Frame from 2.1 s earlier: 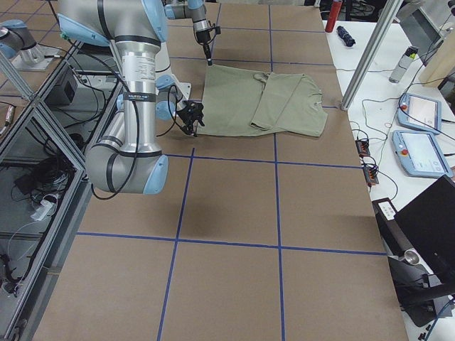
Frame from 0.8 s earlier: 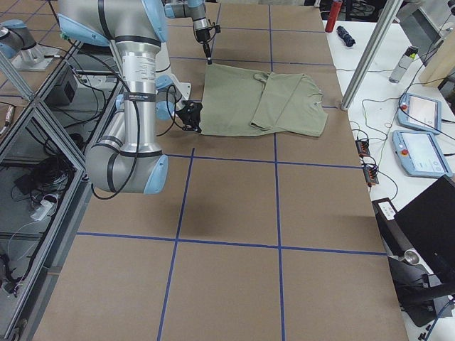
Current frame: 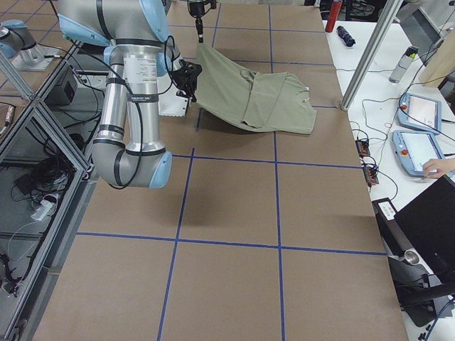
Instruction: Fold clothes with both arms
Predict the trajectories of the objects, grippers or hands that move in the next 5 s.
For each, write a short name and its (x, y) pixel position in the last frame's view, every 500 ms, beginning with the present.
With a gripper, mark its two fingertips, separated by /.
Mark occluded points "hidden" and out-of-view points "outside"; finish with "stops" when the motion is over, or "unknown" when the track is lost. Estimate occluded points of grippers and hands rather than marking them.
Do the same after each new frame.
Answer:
olive green shirt: (252, 96) (255, 97) (257, 99) (259, 100) (261, 101) stops
robot's left gripper: (202, 44)/(202, 44) (204, 28)/(204, 28) (232, 43)/(232, 43) (258, 48)/(258, 48) (275, 50)/(275, 50) (281, 60)/(281, 60) (281, 65)/(281, 66) (279, 60)/(278, 65) (260, 55)/(259, 61) (242, 66)/(242, 69) (237, 70)/(237, 73)
robot's right gripper: (195, 102)/(195, 102) (196, 83)/(196, 83) (228, 87)/(228, 87) (266, 102)/(266, 103) (285, 108)/(285, 108) (291, 117)/(291, 117) (292, 123)/(292, 123) (292, 117)/(290, 124) (289, 108)/(287, 121) stops

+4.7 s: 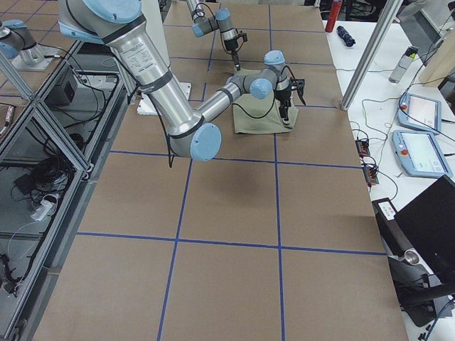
olive green shirt: (264, 102) (264, 101) (263, 100) (267, 96) (274, 88) (278, 85) (281, 85) stops
robot's left gripper: (238, 69)/(239, 72) (237, 71)/(237, 73) (237, 72)/(237, 72) (245, 64)/(245, 64) (275, 55)/(275, 56) (302, 59)/(302, 59) (303, 56)/(303, 60) (294, 47)/(292, 55) stops
robot's right gripper: (289, 108)/(287, 120) (289, 108)/(287, 120) (289, 107)/(287, 120) (289, 108)/(286, 121) (288, 108)/(286, 120) (287, 106)/(285, 118) (283, 100)/(279, 112) (286, 95)/(279, 106) (281, 99)/(277, 109) (279, 102)/(276, 110) (277, 104)/(274, 111)

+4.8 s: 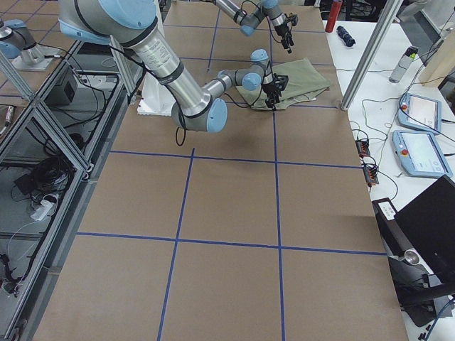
olive green shirt: (283, 85) (283, 84) (283, 84) (277, 88) (265, 97) (260, 100) stops
robot's right gripper: (278, 103)/(275, 111) (277, 104)/(274, 111) (275, 106)/(275, 107) (265, 105)/(265, 106) (237, 110)/(236, 110) (231, 115)/(231, 115) (234, 107)/(233, 115) (236, 102)/(237, 111) (236, 106)/(237, 113) (235, 108)/(237, 114) (236, 111)/(237, 114)

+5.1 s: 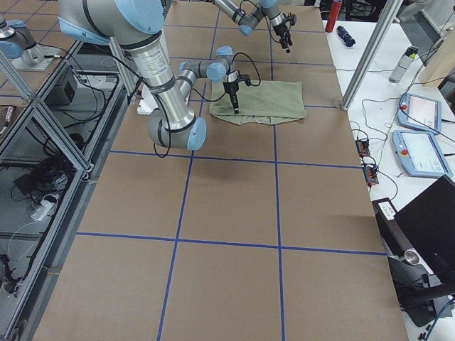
robot's right gripper: (236, 111)/(237, 114) (237, 112)/(238, 114) (236, 118)/(237, 120) (237, 118)/(237, 119) (250, 102)/(251, 105) (254, 102)/(256, 107) (255, 106)/(257, 113) (254, 111)/(256, 117) (257, 119)/(260, 125) (262, 128)/(265, 134) (269, 110)/(271, 117)

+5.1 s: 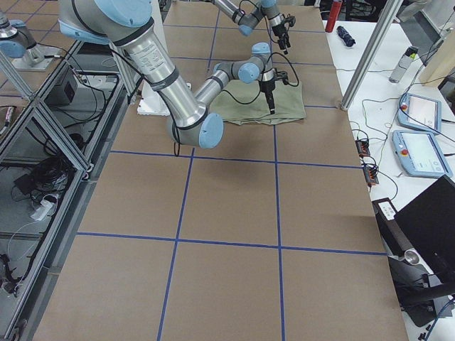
olive green shirt: (257, 102) (257, 102) (259, 104) (261, 106) stops
robot's left gripper: (289, 49)/(286, 55) (289, 49)/(286, 55) (289, 49)/(286, 55) (289, 49)/(286, 55) (289, 49)/(286, 55) (289, 49)/(286, 55) (285, 49)/(283, 53) (259, 55)/(259, 57) (233, 68)/(235, 69) (223, 78)/(226, 79) (220, 83)/(224, 83)
robot's right gripper: (271, 106)/(273, 113) (275, 107)/(277, 114) (274, 113)/(276, 120) (274, 119)/(276, 125) (281, 128)/(284, 134) (289, 130)/(292, 138) (287, 117)/(289, 128) (261, 97)/(256, 112) (237, 91)/(230, 107) (230, 89)/(223, 105) (230, 89)/(223, 105)

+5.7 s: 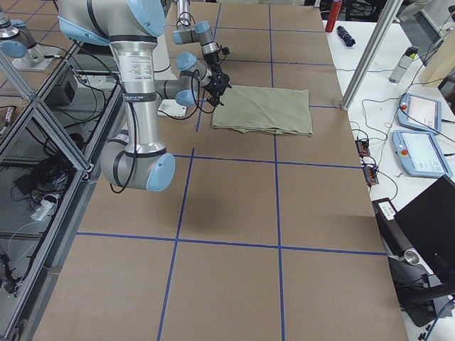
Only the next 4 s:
robot's right gripper: (231, 89)/(223, 105) (231, 89)/(224, 105) (231, 89)/(223, 105) (230, 90)/(223, 105) (230, 90)/(223, 106) (228, 103)/(220, 115) (227, 108)/(218, 119) (224, 110)/(215, 120) (223, 111)/(215, 120)

